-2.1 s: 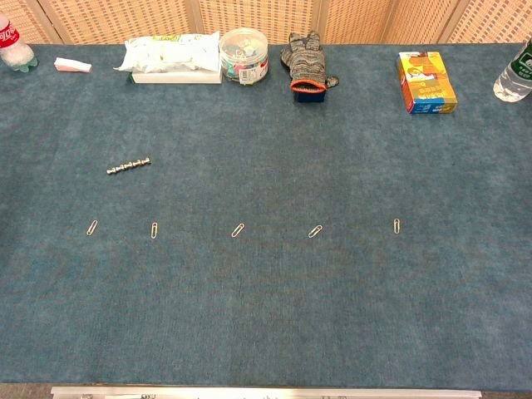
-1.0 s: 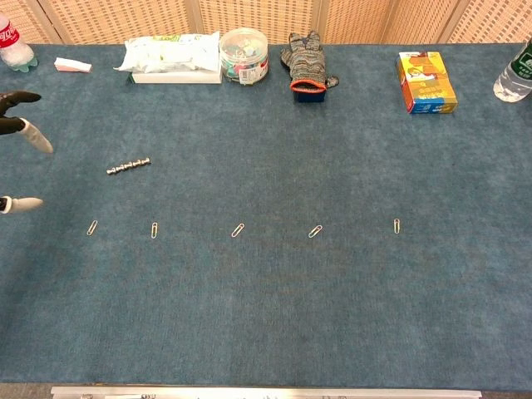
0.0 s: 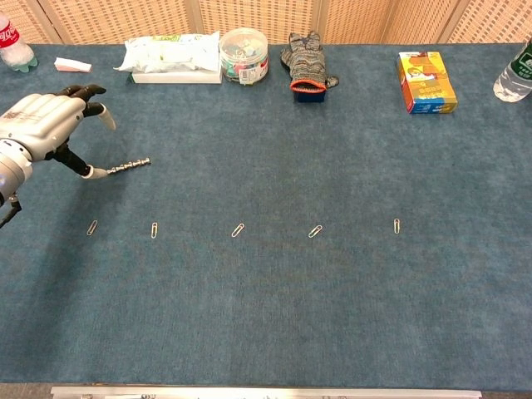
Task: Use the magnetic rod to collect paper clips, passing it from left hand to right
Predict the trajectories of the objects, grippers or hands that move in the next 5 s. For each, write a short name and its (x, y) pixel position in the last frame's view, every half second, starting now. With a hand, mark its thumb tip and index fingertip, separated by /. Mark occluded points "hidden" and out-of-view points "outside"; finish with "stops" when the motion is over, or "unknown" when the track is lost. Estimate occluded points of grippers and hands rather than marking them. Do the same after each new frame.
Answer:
left robot hand: (106, 173)/(114, 129) (118, 170)/(123, 128) (117, 172)/(123, 130) (121, 172)/(126, 130) (118, 172)/(123, 130) (116, 169)/(119, 127) (122, 163)/(125, 120) (121, 173)/(127, 131) (117, 169)/(123, 128) (122, 157)/(126, 116) (126, 158)/(129, 124)

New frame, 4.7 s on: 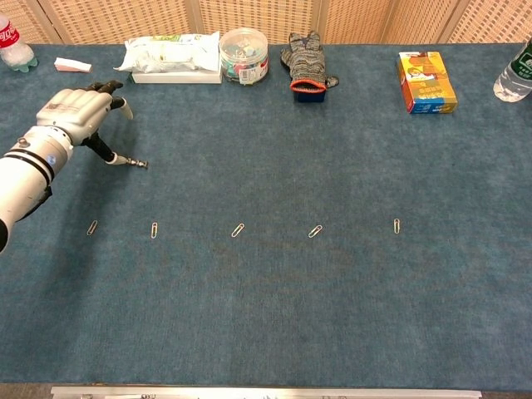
left robot hand: (126, 160)/(130, 118) (125, 156)/(129, 129) (121, 158)/(125, 137) (115, 164)/(120, 144) (110, 166)/(116, 148) (114, 165)/(118, 149) (118, 165)/(120, 152) (117, 165)/(118, 154) (118, 164)/(118, 156) (117, 164)/(117, 157) (115, 165)/(113, 158)

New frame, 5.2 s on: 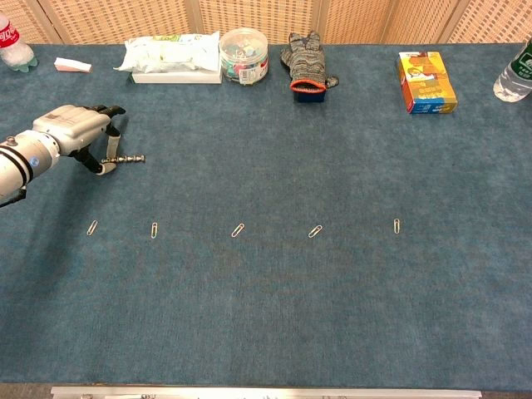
silver beaded magnetic rod: (123, 160) (121, 160) (117, 162) (114, 163) (111, 163) (115, 180) (92, 199) (76, 214) (67, 216) (85, 209) (119, 215)
metal paper clip: (92, 228) (92, 228) (92, 228) (92, 228) (92, 228) (92, 228) (92, 228) (92, 228) (89, 228) (109, 222) (139, 229)
left robot hand: (115, 165)/(111, 158) (110, 164)/(106, 158) (106, 164)/(102, 157) (103, 163)/(99, 157) (100, 163)/(96, 156) (102, 180)/(98, 173) (80, 199)/(76, 191) (64, 214)/(59, 208) (54, 217)/(49, 210) (74, 210)/(69, 203) (108, 215)/(104, 208)

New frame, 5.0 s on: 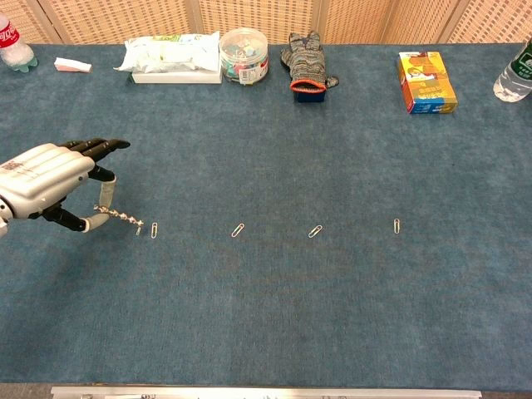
silver beaded magnetic rod: (119, 215) (133, 219) (136, 214) (158, 190) (200, 171) (240, 179) (267, 176) (283, 167) (293, 172) (294, 177) (293, 177)
metal paper clip: (139, 229) (151, 233) (153, 229) (174, 206) (214, 190) (250, 197) (274, 194) (290, 185) (296, 193) stops
metal paper clip: (154, 230) (154, 230) (155, 228) (176, 204) (217, 188) (252, 196) (277, 193) (292, 184) (298, 193) stops
left robot hand: (108, 215)/(104, 208) (123, 219)/(119, 211) (127, 214)/(123, 206) (149, 188)/(144, 180) (193, 169)/(189, 162) (234, 176)/(230, 169) (261, 172)/(258, 165) (278, 163)/(274, 156) (291, 152)/(304, 126) (270, 159)/(300, 90) (165, 151)/(194, 71)

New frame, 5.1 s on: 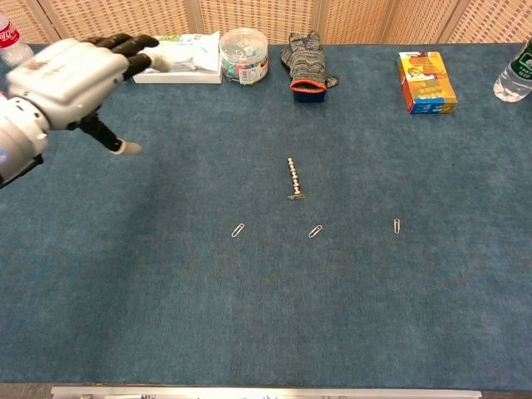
left robot hand: (141, 149)/(168, 67) (35, 160)/(55, 82) outside outside outside outside outside outside outside outside outside
right robot hand: outside outside outside outside (501, 107)/(495, 28) (415, 96)/(386, 54) (358, 113)/(332, 91) (323, 130)/(304, 120) (304, 127)/(295, 138) (295, 134)/(287, 152) (291, 142)/(284, 159)

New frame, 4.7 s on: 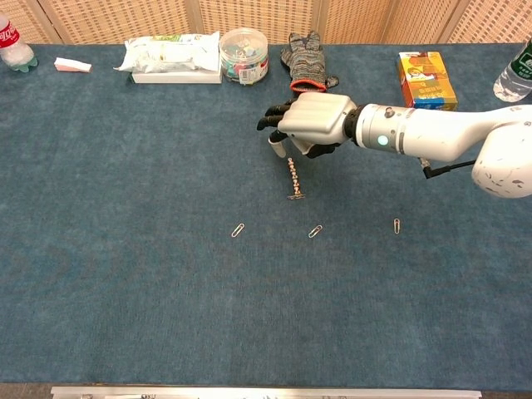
silver beaded magnetic rod: (293, 177) (293, 177) (297, 177) (300, 177) (301, 177) (301, 177) (307, 178) (313, 179) stops
right robot hand: (292, 139)/(283, 156) (291, 144)/(284, 161) (298, 145)/(291, 163) (315, 144)/(309, 162) (313, 143)/(307, 160) (301, 145)/(295, 162) (312, 148)/(307, 165) (322, 146)/(315, 160) (319, 145)/(306, 147) (328, 166)/(310, 152) (329, 172)/(317, 161)

